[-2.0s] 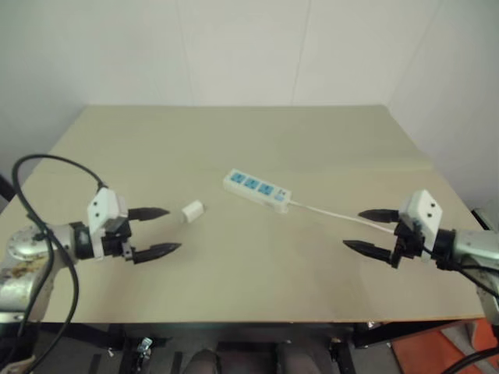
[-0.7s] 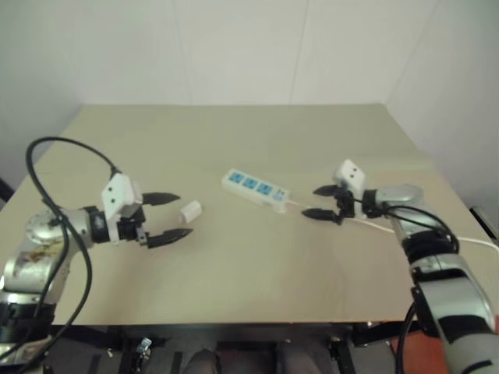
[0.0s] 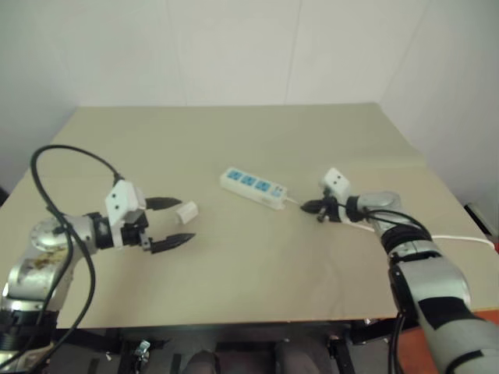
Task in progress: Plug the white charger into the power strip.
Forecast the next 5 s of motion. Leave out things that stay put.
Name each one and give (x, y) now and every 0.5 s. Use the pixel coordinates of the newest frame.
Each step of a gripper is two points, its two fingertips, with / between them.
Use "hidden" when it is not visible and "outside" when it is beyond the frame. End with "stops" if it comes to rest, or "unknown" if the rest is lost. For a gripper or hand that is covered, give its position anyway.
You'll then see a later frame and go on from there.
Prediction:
white power strip with blue sockets: (253, 189) (274, 206) (281, 217) (281, 217) (281, 217) (281, 217) (278, 219) (265, 247) (240, 253) (236, 253) (233, 251)
left gripper: (183, 202)/(196, 234) (187, 200)/(199, 232) (193, 200)/(203, 234) (193, 204)/(203, 237) (193, 200)/(203, 233) (193, 202)/(203, 234) (194, 201)/(205, 233) (195, 184)/(208, 216) (196, 175)/(218, 196) (173, 190)/(207, 199) (171, 201)/(201, 211)
right gripper: (302, 206)/(300, 208) (324, 228)/(323, 231) (335, 229)/(329, 241) (333, 210)/(317, 232) (313, 212)/(298, 233) (307, 214)/(293, 234) (306, 215)/(294, 235) (294, 233)/(292, 260) (266, 234)/(268, 262) (262, 235)/(263, 263) (260, 234)/(261, 263)

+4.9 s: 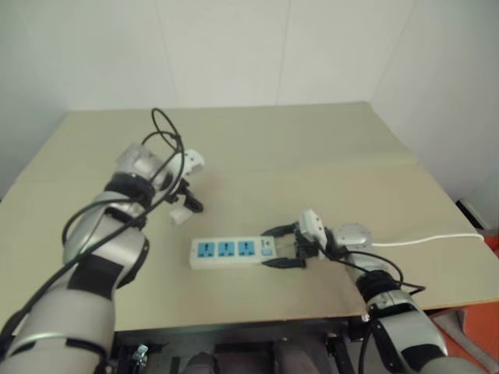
white power strip with blue sockets: (234, 252) (232, 251) (232, 251) (232, 251) (226, 252) (223, 253) stops
white charger: (181, 215) (180, 216) (184, 207) (224, 195) (235, 219) (241, 236) (243, 242) (240, 246) (234, 249) stops
left gripper: (169, 199)/(202, 210) (176, 206)/(199, 214) (181, 199)/(201, 205) (233, 177)/(240, 187) (248, 200)/(249, 212) (254, 219)/(253, 230) (256, 225)/(256, 237) (253, 229)/(253, 241) (246, 233)/(246, 245) (244, 235)/(244, 247) (244, 237)/(244, 249)
right gripper: (260, 235)/(261, 263) (259, 234)/(259, 263) (259, 234)/(259, 263) (259, 234)/(258, 263) (254, 235)/(253, 264) (252, 237)/(250, 265) (252, 237)/(250, 266) (251, 237)/(250, 266) (248, 239)/(248, 268) stops

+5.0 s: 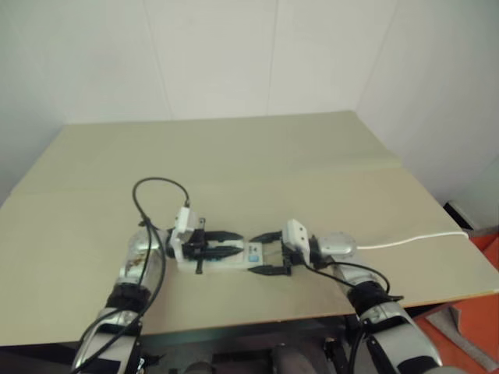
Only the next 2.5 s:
white power strip with blue sockets: (220, 256) (220, 256) (219, 256) (219, 256) (233, 262) (236, 261)
white charger: (232, 252) (232, 252) (232, 252) (232, 252) (247, 256) (249, 256)
left gripper: (244, 237)/(244, 249) (240, 237)/(240, 257) (236, 237)/(235, 264) (196, 220)/(194, 252) (166, 228)/(171, 259) (156, 236)/(161, 269)
right gripper: (249, 241)/(247, 270) (248, 241)/(247, 270) (247, 241)/(247, 270) (247, 241)/(246, 270) (273, 242)/(275, 278) (337, 239)/(344, 282)

